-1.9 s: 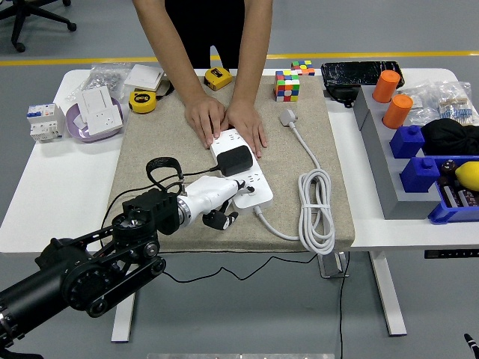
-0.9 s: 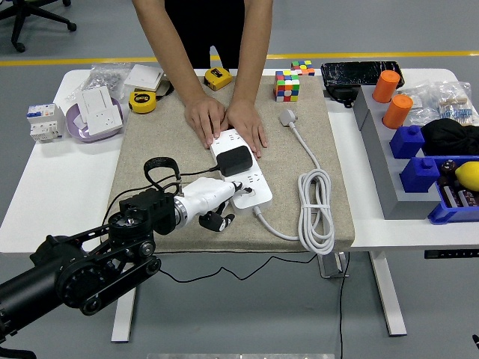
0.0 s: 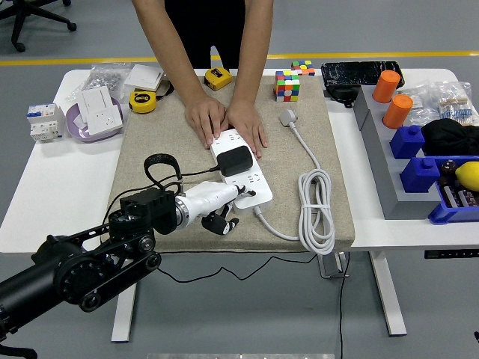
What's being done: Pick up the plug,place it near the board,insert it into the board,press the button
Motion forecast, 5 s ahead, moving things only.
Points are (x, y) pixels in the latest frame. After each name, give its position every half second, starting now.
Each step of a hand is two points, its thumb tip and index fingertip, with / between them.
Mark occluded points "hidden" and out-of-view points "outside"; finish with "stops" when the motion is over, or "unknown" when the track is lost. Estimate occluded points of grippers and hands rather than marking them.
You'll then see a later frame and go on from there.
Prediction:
left robot hand: (238, 220)/(255, 194) (249, 179)/(263, 154) (253, 125)/(251, 105) (243, 113)/(222, 80) (243, 153)/(228, 107) (234, 174)/(229, 131) (242, 178)/(232, 144) (246, 173)/(233, 140) (244, 175)/(234, 140) (234, 181)/(233, 146) (232, 179)/(229, 147)
right robot hand: (475, 333)/(478, 355) (472, 333)/(478, 355) (465, 336)/(478, 355) (463, 337)/(477, 356) (464, 336)/(478, 355) stops
human hand on the left: (222, 122)/(217, 138) (222, 122)/(217, 138) (222, 122)/(217, 138) (222, 122)/(217, 138) (222, 122)/(217, 138) (222, 121)/(217, 136) (223, 118)/(228, 131) stops

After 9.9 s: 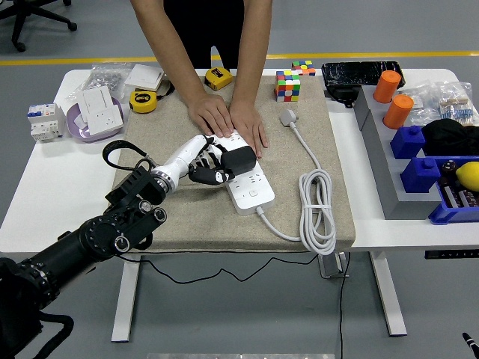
left robot hand: (234, 176)/(227, 152) (237, 174)/(230, 149) (239, 172)/(234, 147) (234, 177)/(231, 148) (237, 178)/(237, 145) (235, 173)/(232, 145) (234, 172)/(229, 147) (235, 178)/(229, 150) stops
right robot hand: (464, 333)/(478, 355) (463, 332)/(477, 355) (463, 331)/(476, 355) (463, 333)/(477, 355) (463, 334)/(477, 355) (462, 331)/(472, 355) (462, 328)/(468, 355) (462, 327)/(468, 354) (462, 327)/(467, 354) (462, 332)/(473, 357) (459, 331)/(470, 357)

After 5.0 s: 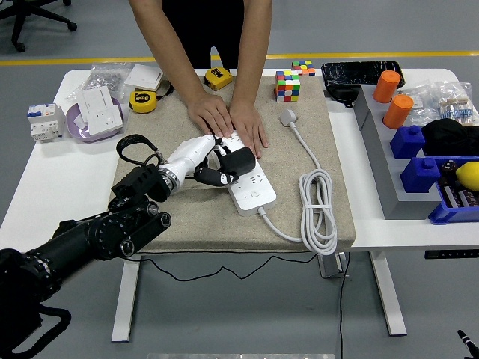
black power adapter plug: (237, 162) (241, 161) (241, 161) (241, 162) (241, 163) (243, 163) (247, 162) (247, 160) (243, 155) (227, 168) (206, 189)
left robot hand: (238, 178)/(231, 153) (241, 172)/(231, 150) (242, 171)/(231, 150) (240, 168)/(230, 151) (239, 166)/(230, 152) (238, 163)/(232, 152) (238, 157)/(234, 149) (238, 149)/(233, 145) (231, 146)/(223, 141) (232, 146)/(218, 147) (241, 141)/(226, 109)

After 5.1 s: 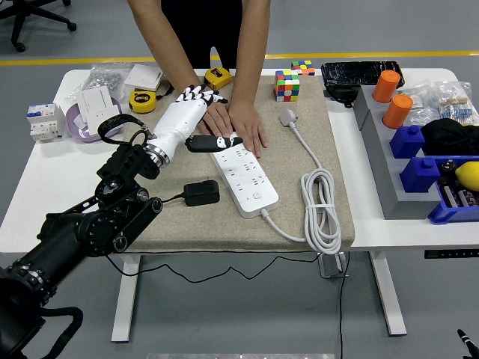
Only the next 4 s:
black power adapter plug: (201, 193) (201, 193) (201, 193) (195, 177) (189, 169) (185, 174) (186, 175) (171, 174) (158, 175)
white power strip: (243, 175) (243, 172) (245, 165) (244, 166) (242, 166) (241, 166) (243, 165) (224, 174) (210, 176)
left robot hand: (242, 140)/(228, 102) (245, 80)/(236, 45) (91, 53)/(132, 49) (11, 88)/(50, 90) (47, 87)/(44, 82) (83, 87)/(57, 69) (92, 95)/(54, 68) (126, 114)/(88, 84) (127, 111)/(89, 79)
right robot hand: (459, 330)/(465, 357) (459, 334)/(468, 358) (457, 337)/(469, 358) (462, 342)/(473, 358) (472, 336)/(478, 357) outside outside outside outside
human hand on the left: (225, 120)/(231, 134) (226, 117)/(233, 129) (206, 114)/(202, 126) (207, 178)/(194, 200) (194, 174)/(187, 190) (186, 169)/(186, 185) (185, 169)/(187, 187) (171, 166)/(171, 184) (157, 168)/(159, 185)
human hand on the right: (228, 129)/(251, 152) (228, 127)/(252, 150) (219, 125)/(256, 145) (218, 128)/(259, 144) (219, 128)/(254, 146) (218, 127)/(253, 147) (219, 126)/(256, 145) (203, 133)/(237, 156) (192, 133)/(226, 158)

